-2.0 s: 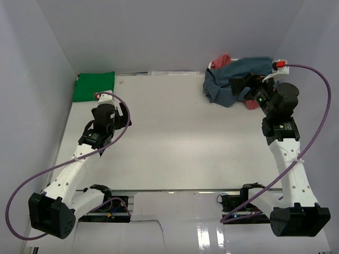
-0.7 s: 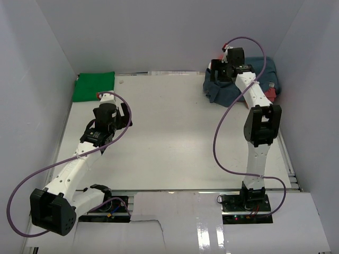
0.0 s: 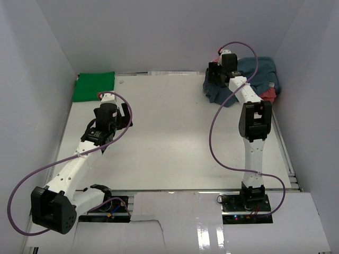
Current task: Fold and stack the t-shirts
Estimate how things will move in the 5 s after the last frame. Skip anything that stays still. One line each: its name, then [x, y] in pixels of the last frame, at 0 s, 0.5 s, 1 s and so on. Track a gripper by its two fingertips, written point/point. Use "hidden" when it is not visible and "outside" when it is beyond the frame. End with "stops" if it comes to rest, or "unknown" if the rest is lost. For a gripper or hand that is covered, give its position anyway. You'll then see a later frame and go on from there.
blue t-shirt: [241, 80] [241, 81] [241, 81] [241, 80] [225, 81] [224, 86] [214, 94] [198, 123] [190, 126] stops
red t-shirt: [244, 84] [244, 84] [244, 84] [244, 84] [236, 88] [232, 90] [232, 90] [231, 85] stops
white laundry basket: [240, 77] [240, 77] [240, 77] [240, 77] [232, 79] [227, 81] stops
robot's left gripper: [111, 120]/[128, 117] [111, 120]/[129, 117] [111, 120]/[129, 117] [111, 120]/[129, 117] [111, 120]/[129, 117] [113, 120]/[130, 117] [121, 119]/[138, 118] [118, 117]/[135, 115] [116, 117]/[133, 115] [114, 117]/[131, 115] [125, 122]/[142, 122]
robot's right gripper: [210, 79]/[223, 79] [212, 75]/[221, 75] [215, 77]/[215, 77] [217, 66]/[217, 66] [222, 40]/[222, 40] [220, 41]/[220, 41] [219, 34]/[219, 34] [174, 93]/[174, 93] [146, 117]/[146, 117] [128, 129]/[130, 127] [164, 106]/[173, 102]

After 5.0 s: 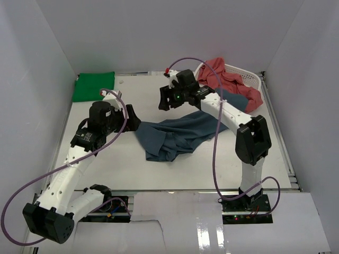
robot's left gripper: [124, 121]/[140, 121] [140, 132]/[156, 130] [155, 135]/[172, 135] [153, 134]/[170, 133] [151, 132]/[168, 131] [151, 136]/[167, 136] [156, 134]/[172, 136] [156, 135]/[169, 137] [156, 133]/[169, 135] [155, 132]/[168, 135] [151, 135]/[164, 138]
robot's right gripper: [159, 108]/[167, 104] [177, 108]/[187, 104] [197, 112]/[208, 110] [199, 113]/[209, 111] [198, 113]/[208, 111] [198, 113]/[208, 112] [197, 114]/[207, 112] [197, 114]/[207, 112] [196, 115]/[206, 113] stops

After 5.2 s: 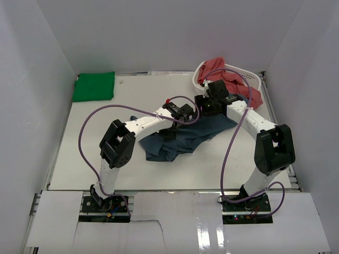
blue t-shirt: [189, 128] [189, 128] [189, 128] [189, 128] [190, 127] [188, 126] [186, 125] [179, 126] [170, 129] [169, 130] [168, 130]
red t-shirt: [229, 84] [229, 84] [229, 84] [229, 84] [229, 84] [231, 83] [235, 82] [239, 81] [243, 81] stops
white laundry basket: [227, 81] [227, 81] [227, 81] [227, 81] [227, 81] [228, 81] [232, 80] [236, 79] [240, 78] stops
robot's left gripper: [151, 135]/[164, 138] [155, 135]/[167, 139] [157, 135]/[167, 138] [159, 134]/[162, 135] [161, 134]/[161, 134] [146, 129]/[146, 129] [120, 121]/[120, 121] [102, 122]/[102, 122] [104, 123]/[104, 123] [107, 125]/[107, 125] [107, 130]/[107, 130]
robot's right gripper: [196, 116]/[206, 114] [196, 116]/[205, 114] [196, 116]/[205, 114] [195, 117]/[205, 115] [197, 115]/[207, 114] [195, 94]/[205, 94] [202, 95]/[211, 96] [215, 93]/[224, 96] [209, 92]/[219, 94] [178, 124]/[188, 120] [170, 141]/[179, 136]

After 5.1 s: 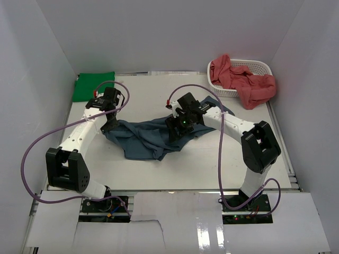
blue t-shirt: [167, 130] [167, 130] [167, 130] [167, 130] [167, 130] [167, 130] [167, 129] [169, 120] [174, 104] [181, 101] [184, 106]
robot's left gripper: [107, 130]/[107, 130] [108, 129]/[108, 129] [108, 130]/[108, 130] [109, 129]/[109, 129] [109, 129]/[109, 129] [109, 129]/[109, 129] [109, 128]/[109, 128] [110, 114]/[110, 114] [109, 95]/[109, 95] [116, 84]/[116, 84] [122, 90]/[122, 90]
robot's right gripper: [170, 141]/[179, 136] [174, 152]/[183, 147] [181, 157]/[190, 146] [176, 151]/[183, 140] [174, 152]/[180, 141] [174, 146]/[174, 145] [173, 130]/[173, 130] [184, 72]/[184, 72] [221, 46]/[221, 46] [255, 50]/[255, 50] [243, 61]/[243, 61]

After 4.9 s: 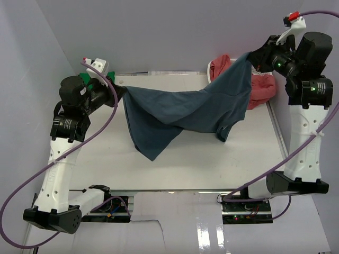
blue t-shirt: [186, 106] [177, 106] [175, 98] [188, 107] [201, 133] [200, 148] [198, 149] [192, 145] [183, 140] [189, 152] [194, 161]
robot's left gripper: [126, 88]/[126, 88] [112, 82]/[112, 82] [87, 77]/[87, 77] [97, 72]/[97, 72] [91, 86]/[91, 86] [69, 104]/[69, 104] [78, 108]/[78, 108] [81, 113]/[81, 113] [88, 110]/[88, 110] [67, 115]/[67, 115] [78, 114]/[78, 114]
robot's right gripper: [248, 55]/[248, 55] [250, 54]/[250, 54] [269, 49]/[269, 49] [290, 49]/[290, 49] [318, 39]/[318, 39] outside [329, 67]/[329, 67] [306, 65]/[306, 65] [288, 58]/[288, 58] [323, 101]/[323, 101] [305, 76]/[305, 76]

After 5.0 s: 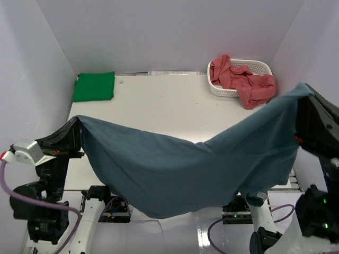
blue t-shirt: [195, 161] [172, 153] [169, 147] [169, 146] [169, 145] [166, 143] stops
red t-shirt: [244, 81] [244, 81] [244, 81] [244, 81] [244, 81] [245, 81] [245, 81] [245, 81] [248, 81] stops
robot's left gripper: [78, 114]/[78, 114] [102, 116]/[102, 116] [114, 109]/[114, 109] [120, 101]/[120, 101] [120, 103]/[120, 103] [111, 103]/[111, 103] stops
robot's right gripper: [304, 76]/[304, 76] [248, 83]/[248, 83] [223, 78]/[223, 78] [204, 78]/[204, 78] [200, 81]/[200, 81] [195, 87]/[195, 87] [201, 86]/[201, 86] [199, 84]/[199, 84] [203, 83]/[203, 83] [208, 80]/[208, 80] [197, 80]/[197, 80]

